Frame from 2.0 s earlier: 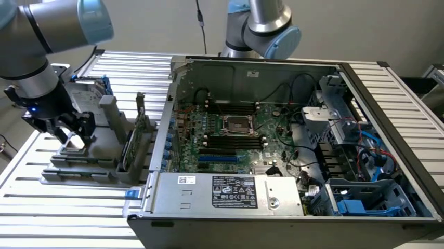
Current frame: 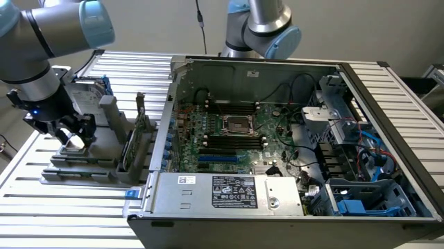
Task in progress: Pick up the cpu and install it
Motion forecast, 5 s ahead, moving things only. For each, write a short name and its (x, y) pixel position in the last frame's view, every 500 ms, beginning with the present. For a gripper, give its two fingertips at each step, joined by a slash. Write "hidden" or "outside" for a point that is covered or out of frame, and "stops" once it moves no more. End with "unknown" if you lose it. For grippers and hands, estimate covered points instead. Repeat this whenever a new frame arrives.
square silver CPU chip: (74, 144) (74, 144) (74, 144) (74, 144) (74, 144) (71, 138) (67, 132) (63, 125) (60, 117) (59, 108) (58, 99)
gripper: (89, 145)/(68, 144) (89, 145)/(68, 144) (89, 145)/(69, 144) (88, 145)/(70, 144) (88, 145)/(69, 144) (85, 140)/(66, 139) (82, 134)/(62, 133) (78, 128)/(58, 127) (74, 120)/(54, 119) (73, 112)/(52, 110) (73, 101)/(51, 100)

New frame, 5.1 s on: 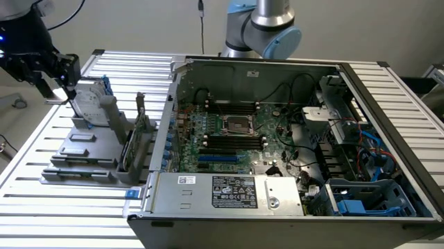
square silver CPU chip: (58, 97) (61, 89) (67, 84) (75, 82) (83, 80) (92, 79) (101, 78) (112, 78) (122, 77) (133, 77) (143, 76)
gripper: (73, 99)/(51, 98) (75, 90)/(53, 89) (82, 87)/(60, 85) (89, 84)/(68, 83) (97, 82)/(75, 81) (105, 81)/(84, 79) (115, 81)/(94, 79) (125, 81)/(103, 79) (135, 80)/(114, 79) (145, 79)/(124, 78) (156, 78)/(134, 76)

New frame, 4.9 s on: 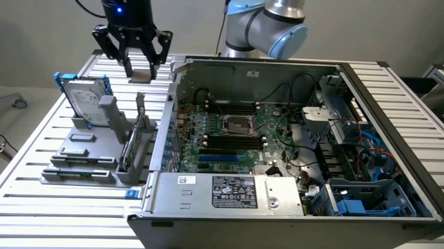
square silver CPU chip: (141, 76) (151, 74) (161, 73) (171, 72) (181, 71) (191, 71) (202, 71) (212, 71) (221, 71) (226, 73) (229, 74)
gripper: (154, 78)/(132, 77) (164, 77)/(142, 75) (174, 75)/(152, 73) (184, 74)/(162, 72) (193, 74)/(172, 72) (203, 74)/(182, 71) (214, 74)/(193, 72) (224, 74)/(204, 72) (231, 74)/(211, 72) (237, 75)/(216, 73) (240, 77)/(219, 75)

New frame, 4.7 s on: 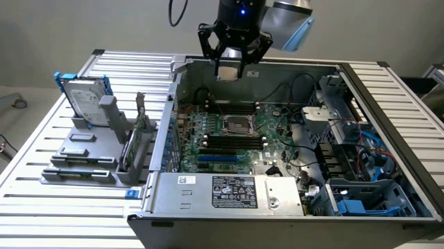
square silver CPU chip: (228, 73) (230, 74) (232, 76) (235, 78) (238, 81) (241, 83) (243, 86) (244, 89) (244, 92) stops
gripper: (238, 76)/(218, 74) (240, 77)/(220, 75) (242, 77)/(222, 76) (243, 80)/(224, 78) (246, 82)/(227, 81) (249, 84)/(230, 83) (253, 87)/(234, 86) (254, 90)/(235, 89) (253, 94)/(235, 93) stops

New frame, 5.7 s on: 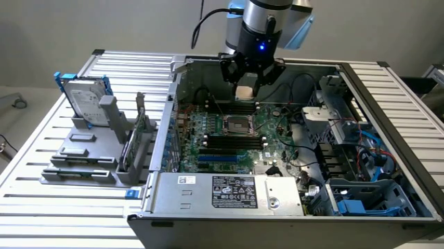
gripper: (253, 95)/(235, 93) (253, 95)/(235, 94) (254, 95)/(236, 93) (254, 95)/(236, 92) (255, 96)/(237, 92) (256, 97)/(238, 92) (256, 98)/(239, 92) (257, 100)/(240, 93) (257, 101)/(241, 93) stops

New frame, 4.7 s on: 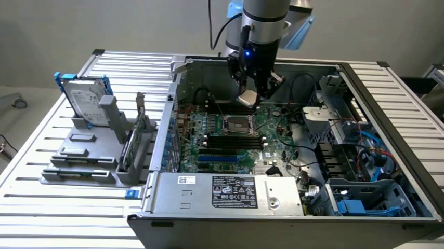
square silver CPU chip: (248, 99) (249, 100) (249, 102) (249, 103) (249, 105) (249, 105) (249, 106) (249, 107) (249, 108) stops
gripper: (257, 103)/(243, 94) (258, 105)/(244, 95) (258, 107)/(245, 96) (258, 109)/(247, 98) (257, 111)/(248, 99) (257, 112)/(248, 101) (257, 114)/(249, 102) (256, 115)/(250, 103) (255, 116)/(249, 103) (253, 117)/(249, 104) (252, 118)/(248, 105)

